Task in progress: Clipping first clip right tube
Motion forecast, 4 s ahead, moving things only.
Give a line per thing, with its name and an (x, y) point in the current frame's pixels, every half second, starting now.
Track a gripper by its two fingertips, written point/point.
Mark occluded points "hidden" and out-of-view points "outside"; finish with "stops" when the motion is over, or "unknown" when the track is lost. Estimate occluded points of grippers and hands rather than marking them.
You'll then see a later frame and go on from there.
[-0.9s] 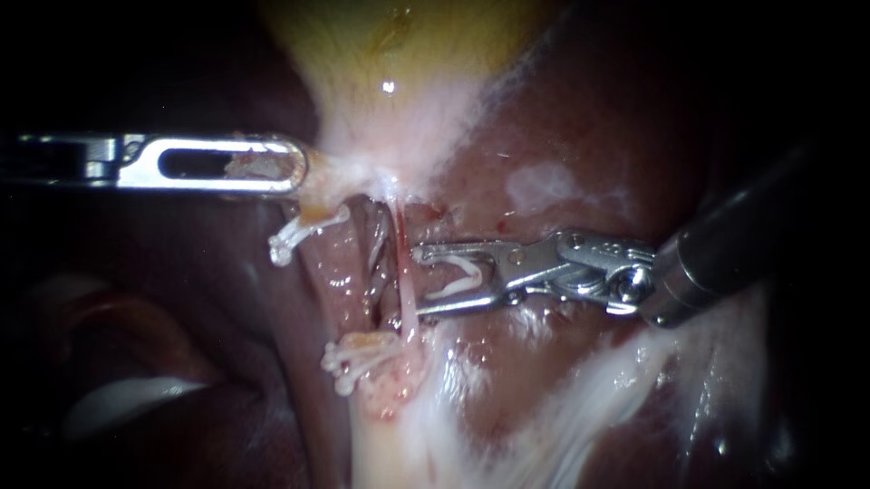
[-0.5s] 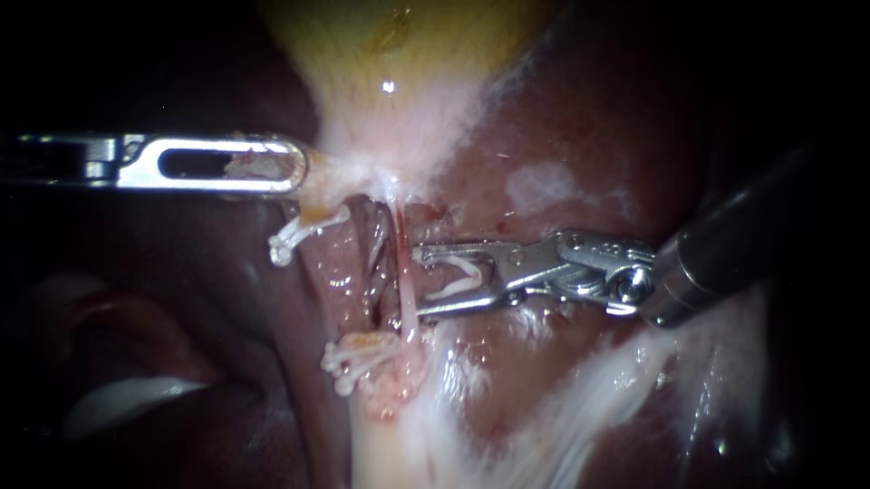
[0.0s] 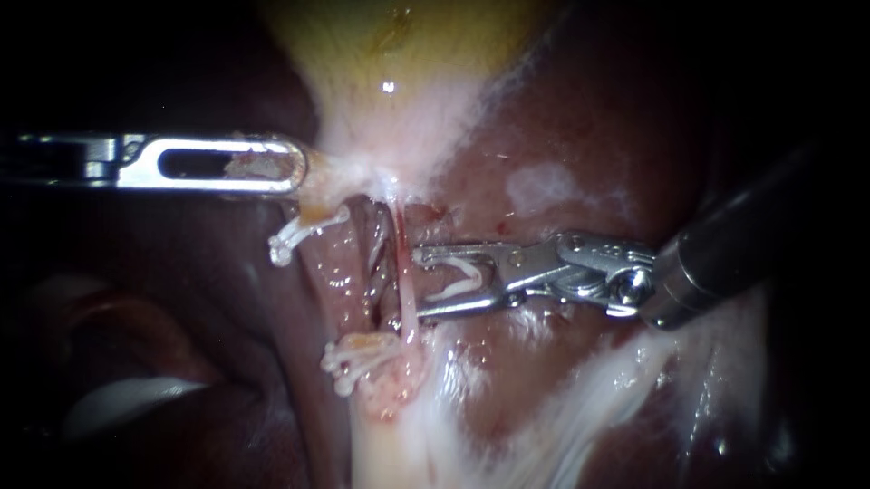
white surgical clip: (451, 278) (455, 285) (458, 291) (445, 305) (432, 319) (420, 332) (413, 341) (406, 349) (402, 355)
right gripper: (415, 254)/(419, 312) (417, 259)/(421, 321) (420, 265)/(423, 330) (404, 279)/(409, 345) (387, 293)/(395, 359) (372, 307)/(382, 372) (365, 319)/(375, 378) (357, 331)/(367, 385) (352, 338)/(363, 388)

